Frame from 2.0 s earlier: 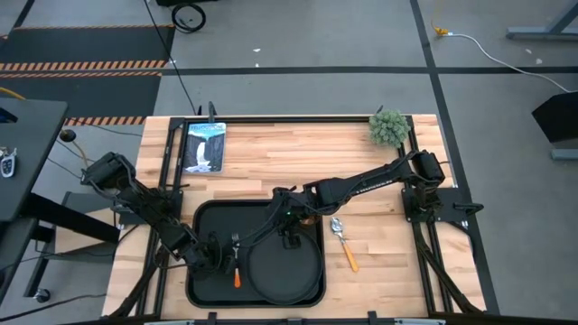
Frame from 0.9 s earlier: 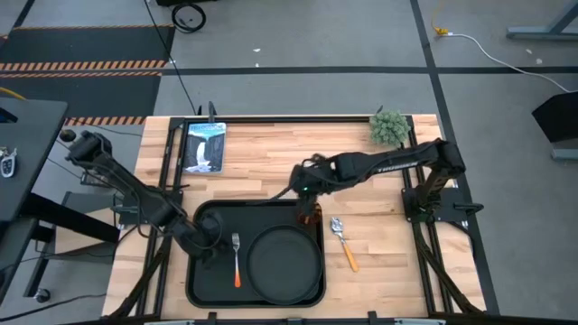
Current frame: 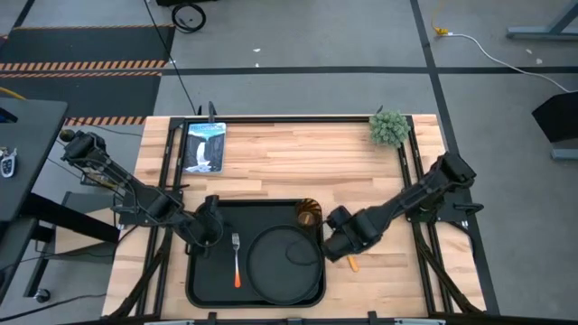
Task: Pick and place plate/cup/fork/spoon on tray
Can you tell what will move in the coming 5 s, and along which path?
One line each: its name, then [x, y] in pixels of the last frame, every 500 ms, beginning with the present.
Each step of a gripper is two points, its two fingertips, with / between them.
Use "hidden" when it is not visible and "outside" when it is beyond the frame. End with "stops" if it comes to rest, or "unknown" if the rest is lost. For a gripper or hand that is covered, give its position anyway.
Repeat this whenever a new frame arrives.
spoon with orange handle: [344, 244] [344, 244] [344, 244] [344, 244] [344, 244] [344, 245] [349, 248] [340, 243] [312, 236] [268, 237] [243, 240]
left gripper: [231, 227]/[228, 240] [233, 223]/[231, 237] [235, 219]/[233, 234] [236, 219]/[233, 234] [237, 219]/[234, 234] [237, 219]/[234, 234] [237, 219]/[234, 234] [238, 219]/[236, 234] [244, 224]/[241, 237] [240, 228]/[237, 241] [238, 229]/[235, 243]
right gripper: [332, 237]/[341, 243] [335, 239]/[346, 238] [338, 241]/[350, 234] [339, 243]/[349, 238] [340, 245]/[348, 241] [342, 244]/[347, 243] [345, 243]/[350, 241] [335, 237]/[340, 234] [305, 232]/[308, 229] [264, 235]/[265, 236] [246, 232]/[247, 236]

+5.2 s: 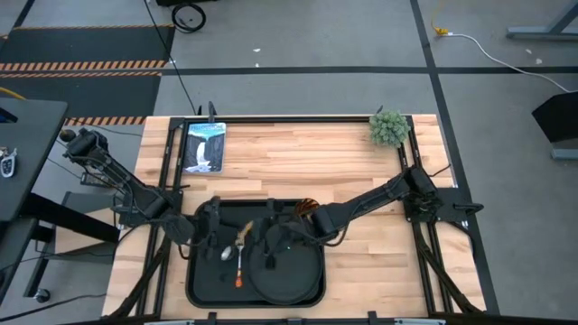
spoon with orange handle: [238, 241] [257, 243] stops
left gripper: [238, 229]/[235, 243] [227, 237]/[222, 250] [232, 248]/[227, 260] [241, 262]/[235, 274] [246, 264]/[240, 274] [246, 262]/[242, 273] [247, 261]/[242, 272] [247, 259]/[242, 270] stops
right gripper: [245, 230]/[246, 234] [260, 236]/[262, 239] [260, 235]/[262, 240] [259, 235]/[261, 242] [257, 236]/[257, 248] [260, 241]/[258, 254] [260, 243]/[258, 257] [258, 244]/[256, 258] [256, 245]/[254, 259] stops

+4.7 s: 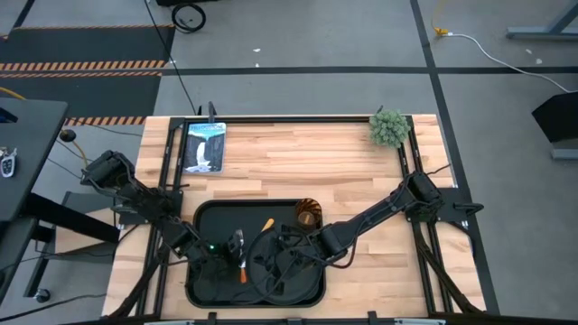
spoon with orange handle: [257, 243] [254, 241] [256, 242] [256, 243] [256, 243] [257, 243] [256, 242] [253, 237] [245, 235] [234, 239] [212, 244]
left gripper: [247, 257]/[243, 268] [247, 260]/[245, 265] [246, 259]/[242, 267] [245, 258]/[241, 268] [246, 258]/[242, 267] [248, 259]/[245, 266] [248, 259]/[246, 263] [246, 255]/[244, 258] [238, 249]/[236, 252] [224, 247]/[222, 250] [215, 253]/[214, 256]

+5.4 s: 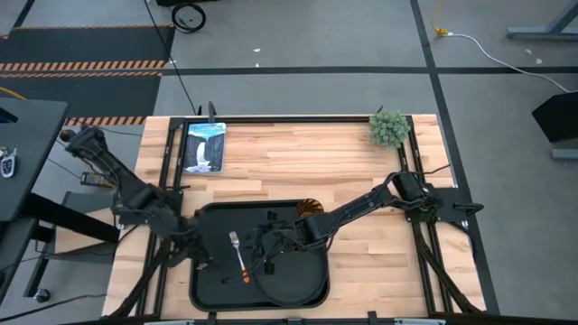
spoon with orange handle: [195, 248] [207, 260] [202, 255] [200, 258] [199, 253] [201, 252] [201, 253] [201, 253] [201, 253] [201, 259] [205, 262]
left gripper: [209, 258]/[207, 261] [217, 244]/[214, 246] [216, 235]/[213, 237] [213, 237]/[210, 237] [215, 235]/[210, 234] [220, 235]/[209, 232] [221, 240]/[209, 235] [219, 250]/[208, 242] [215, 252]/[207, 244] [213, 250]/[209, 246] [215, 249]/[210, 247]
right gripper: [246, 236]/[245, 248] [248, 230]/[248, 243] [250, 218]/[251, 232] [258, 237]/[261, 248] [269, 248]/[269, 261] [271, 250]/[270, 263] [271, 250]/[270, 263] [271, 252]/[270, 265] [271, 253]/[271, 265] [274, 255]/[272, 266] [277, 257]/[274, 269]

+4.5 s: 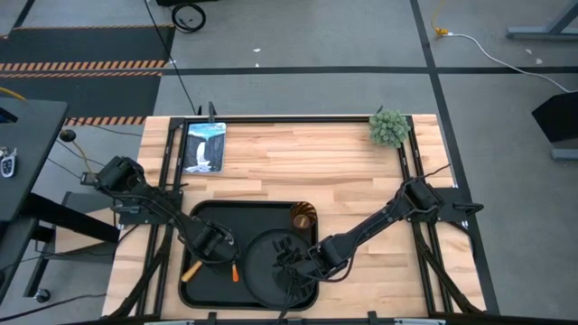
spoon with orange handle: [201, 259] [205, 262] [206, 262] [209, 261] [213, 261] [218, 260] [218, 260] [224, 258] stops
left gripper: [213, 250]/[209, 246] [215, 249]/[210, 247] [216, 248]/[211, 247] [217, 248]/[213, 246] [218, 248]/[214, 246] [221, 247]/[218, 246] [222, 247]/[217, 246] [227, 247]/[221, 246] [232, 249]/[223, 246] [238, 254]/[228, 250] [239, 255]/[231, 252]
right gripper: [274, 255]/[272, 266] [277, 257]/[274, 269] [278, 258]/[274, 270] [279, 260]/[275, 272] [280, 263]/[275, 274] [282, 264]/[277, 275] [294, 262]/[287, 273] [311, 249]/[309, 261] [347, 248]/[348, 256] [360, 255]/[362, 264] [360, 255]/[362, 264]

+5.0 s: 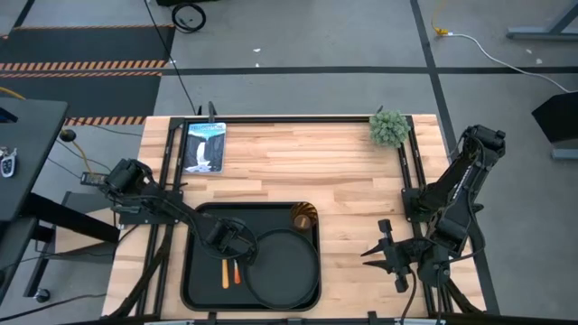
left gripper: [239, 255]/[231, 252] [241, 254]/[233, 251] [243, 252]/[234, 250] [249, 244]/[241, 244] [262, 227]/[257, 232] [265, 220]/[263, 225] [252, 220]/[251, 223] [231, 211]/[230, 214] [220, 216]/[219, 219] [219, 221]/[217, 226] [231, 225]/[226, 238]
right gripper: [360, 255]/[362, 264] [365, 245]/[366, 252] [369, 235]/[370, 241] [369, 222]/[370, 226] [362, 207]/[362, 208] [357, 189]/[357, 191] [358, 171]/[358, 172] stops

